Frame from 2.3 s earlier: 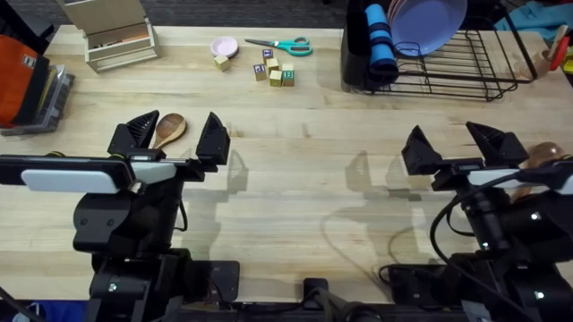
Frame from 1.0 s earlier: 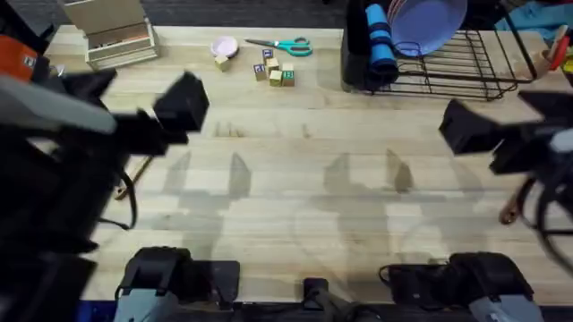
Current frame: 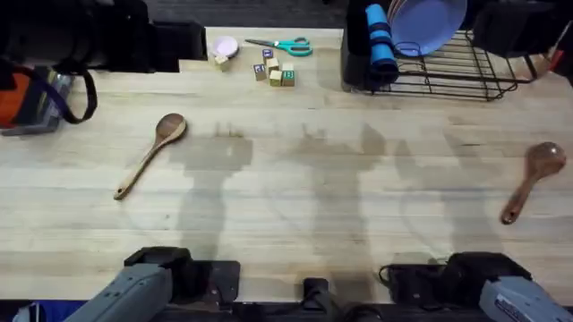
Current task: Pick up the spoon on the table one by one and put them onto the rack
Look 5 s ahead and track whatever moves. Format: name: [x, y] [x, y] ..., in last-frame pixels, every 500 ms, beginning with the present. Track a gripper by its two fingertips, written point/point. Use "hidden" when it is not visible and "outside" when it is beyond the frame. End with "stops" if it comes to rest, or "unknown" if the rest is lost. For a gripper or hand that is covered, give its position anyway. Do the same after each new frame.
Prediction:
light wooden spoon: [153, 155] [153, 155] [153, 155] [153, 155] [153, 155] [153, 155] [153, 155] [153, 155] [152, 154] [149, 151] [182, 112]
robot's left gripper: [124, 45]/[188, 47] [112, 47]/[177, 49] [82, 74]/[145, 87] [96, 96]/[150, 112] [97, 123]/[141, 135] [122, 139]/[161, 151] [135, 143]/[169, 153] [135, 145]/[170, 154] [136, 145]/[170, 153] [153, 144]/[153, 144] [191, 120]/[191, 120]
robot's right gripper: [487, 10]/[560, 3] [482, 20]/[553, 14] stops

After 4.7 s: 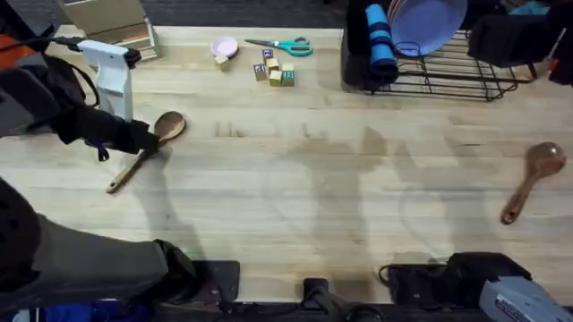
light wooden spoon: [149, 150] [204, 86] [284, 33] [319, 8] [356, 8] [367, 20] [369, 32] stops
robot's left gripper: [153, 144]/[153, 144] [208, 84]/[208, 84] [285, 32]/[285, 32] outside outside [375, 12]/[375, 12] [359, 27]/[377, 35] [354, 24]/[385, 38] [319, 7]/[353, 18] outside/[319, 11] [202, 14]/[247, 20]
robot's right gripper: [481, 21]/[554, 12] [482, 21]/[554, 12] [481, 21]/[554, 12] [481, 21]/[554, 12] [481, 21]/[554, 12] [476, 33]/[547, 24] stops

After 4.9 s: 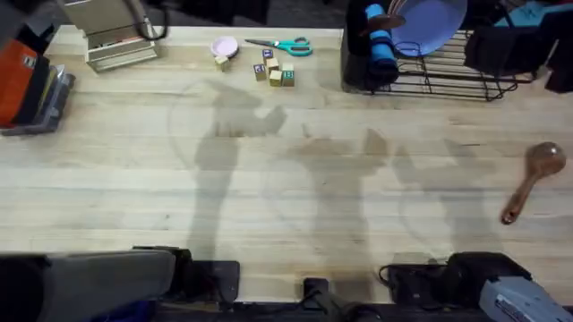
robot's left gripper: [217, 6]/[261, 14] [172, 44]/[217, 44] [173, 48]/[217, 47] [163, 37]/[210, 40] [157, 36]/[205, 41] stops
robot's right gripper: [476, 33]/[546, 25] [468, 53]/[535, 46] [499, 75]/[569, 83] outside outside outside outside outside [567, 159]/outside [536, 160]/outside [517, 163]/[556, 194]

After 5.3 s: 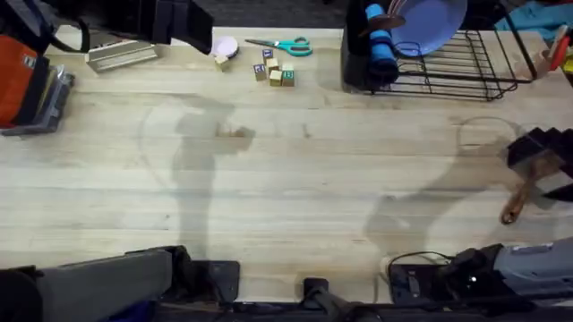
dark wooden spoon: [534, 180] [532, 177] [562, 168] [546, 88] [484, 24] [425, 4] [394, 2] [369, 3] [349, 5] [345, 13] [344, 20]
robot's right gripper: [516, 163]/[551, 192] [532, 176]/[533, 177] outside outside outside outside outside outside outside outside [341, 10]/[341, 10]

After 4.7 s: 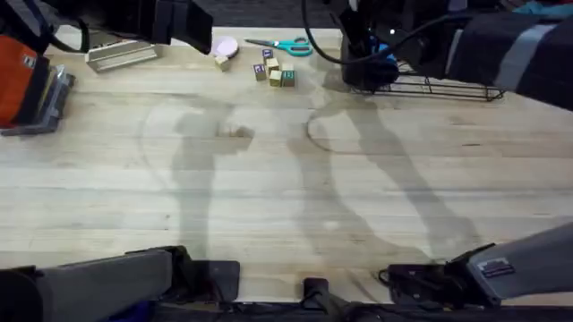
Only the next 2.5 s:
robot's right gripper: outside [343, 21]/[343, 21] [342, 31]/[350, 23] [341, 31]/[352, 21] [353, 9]/outside [355, 20]/outside

